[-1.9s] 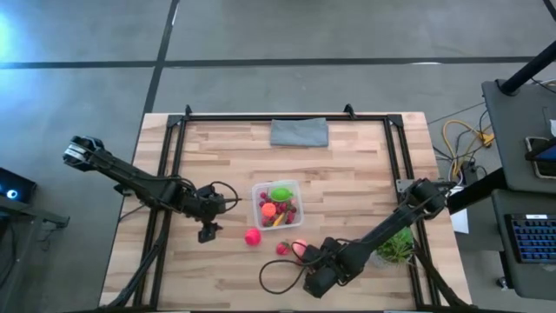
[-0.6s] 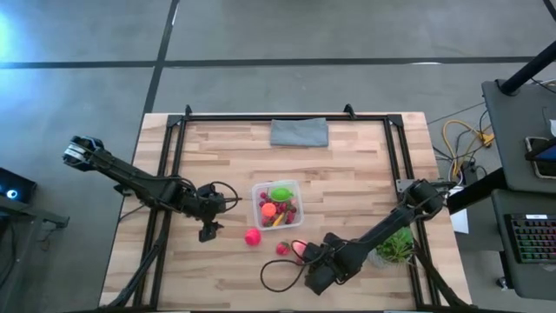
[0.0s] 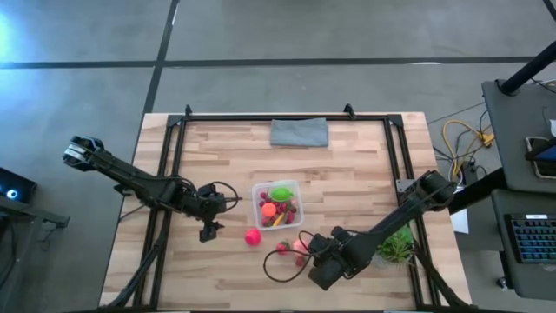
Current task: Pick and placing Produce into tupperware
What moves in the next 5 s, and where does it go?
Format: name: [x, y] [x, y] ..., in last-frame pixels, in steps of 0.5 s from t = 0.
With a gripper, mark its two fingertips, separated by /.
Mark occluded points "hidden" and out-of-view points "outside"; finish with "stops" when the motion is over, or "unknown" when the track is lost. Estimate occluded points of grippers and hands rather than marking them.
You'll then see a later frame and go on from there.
robot's right gripper: [316, 258]/[320, 251] [331, 249]/[341, 236] [339, 249]/[346, 231] [337, 256]/[340, 236] [337, 258]/[341, 239] [343, 258]/[347, 241] [342, 258]/[346, 245] [337, 253]/[342, 242] [336, 253]/[343, 241] [336, 249]/[342, 241] [334, 247]/[341, 239]

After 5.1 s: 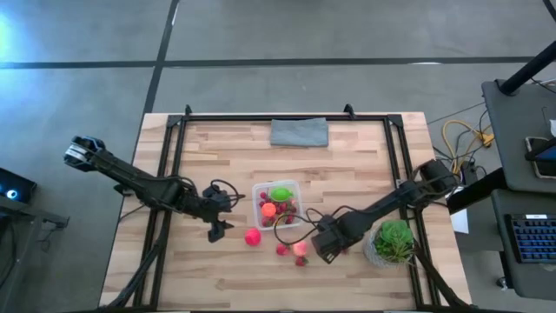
dark red strawberry: [344, 249] hidden hidden hidden hidden hidden hidden hidden [279, 208] stops
robot's left gripper: [232, 212]/[234, 226] [235, 214]/[237, 228] [236, 216]/[238, 229] [236, 216]/[238, 229] [236, 216]/[238, 229] [236, 216]/[238, 229] [233, 217]/[235, 230] [228, 215]/[230, 228] [232, 216]/[233, 230] [235, 228]/[230, 243] [244, 221]/[246, 238]
robot's right gripper: [335, 247]/[342, 239] [341, 249]/[348, 240] [344, 251]/[350, 242] [344, 251]/[350, 243] [345, 250]/[350, 244] [341, 247]/[346, 240] [298, 208]/[303, 202] [275, 203]/[282, 196] [279, 188]/[289, 178] [305, 213]/[322, 198] [325, 223]/[341, 203]

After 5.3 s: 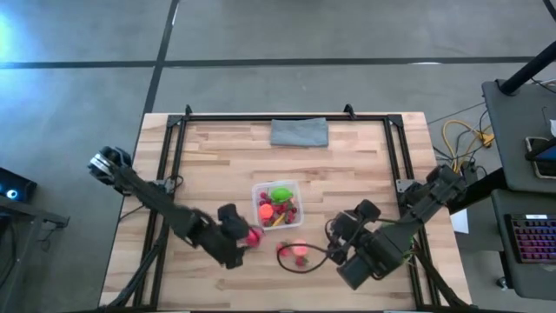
red apple: [252, 237] [253, 236] [253, 236] [254, 236] hidden hidden [247, 236] [258, 216] [268, 196] stops
robot's left gripper: [249, 228]/[252, 245] [250, 237]/[255, 253] [249, 235]/[254, 251] [253, 232]/[258, 248] [256, 229]/[261, 245] [256, 230]/[261, 243] [246, 231]/[249, 244] [251, 199]/[256, 213] [265, 195]/[270, 207] [265, 189]/[270, 205] [243, 184]/[250, 202]
robot's right gripper: [329, 230]/[345, 210] [336, 234]/[352, 215] [336, 233]/[353, 215] [336, 233]/[353, 215] [337, 234]/[353, 216] [337, 234]/[353, 216] [337, 234]/[353, 215] [336, 233]/[352, 214] [333, 227]/[352, 212] [332, 225]/[351, 210] [327, 248]/[341, 229]

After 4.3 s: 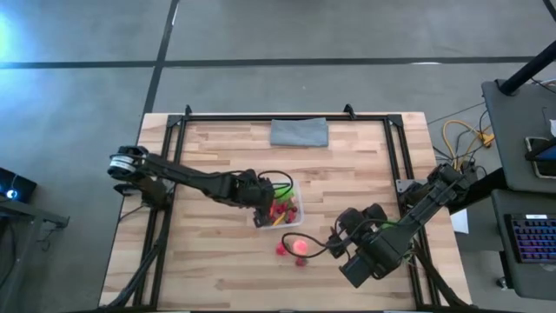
robot's left gripper: [265, 192]/[270, 206] [252, 184]/[257, 203] [230, 189]/[240, 204] [220, 207]/[230, 222] stops
robot's right gripper: [333, 226]/[352, 212] [333, 237]/[349, 220] [315, 252]/[330, 237] [303, 253]/[316, 237] [300, 252]/[314, 237] [296, 255]/[311, 241] [296, 245]/[311, 230] [298, 243]/[312, 228] stops

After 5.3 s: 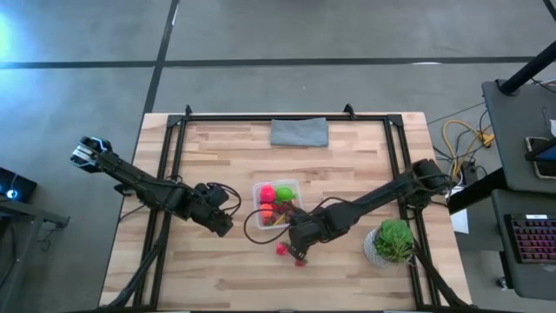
robot's left gripper: [222, 204]/[232, 218] [224, 203]/[235, 217] [225, 202]/[235, 215] [241, 208]/[248, 224] [266, 228]/[264, 248] [279, 242]/[278, 263] [283, 240]/[285, 260] [282, 240]/[285, 260] [282, 240]/[285, 259] [287, 241]/[290, 262] [284, 245]/[287, 265]
robot's right gripper: [295, 242]/[303, 231] [285, 205]/[295, 197] [285, 202]/[295, 193] [282, 204]/[295, 190] [317, 199]/[333, 185] [329, 217]/[347, 206] [330, 221]/[348, 211] [332, 221]/[350, 210] stops

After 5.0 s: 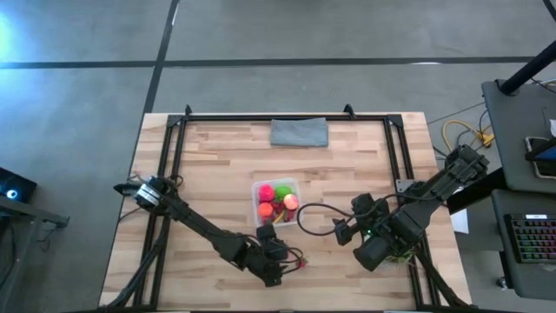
bright red strawberry: hidden [287, 259] [288, 259] [289, 258] [289, 258] [290, 258] [291, 258] [285, 237] [281, 223] [277, 210] [278, 212]
robot's left gripper: [284, 245]/[287, 265] [285, 246]/[288, 266] [285, 252]/[288, 272] [285, 250]/[288, 270] [286, 252]/[289, 271] [287, 252]/[289, 271] [288, 254]/[290, 266] [286, 230]/[289, 243] [270, 194]/[275, 204] [267, 193]/[274, 206] [254, 201]/[262, 217]
robot's right gripper: [334, 219]/[352, 208] [334, 219]/[353, 208] [335, 219]/[353, 209] [335, 220]/[353, 210] [335, 220]/[353, 210] [334, 221]/[353, 210] [334, 221]/[353, 210] [334, 221]/[353, 210] [335, 221]/[353, 210] [335, 222]/[353, 210] [331, 243]/[343, 225]

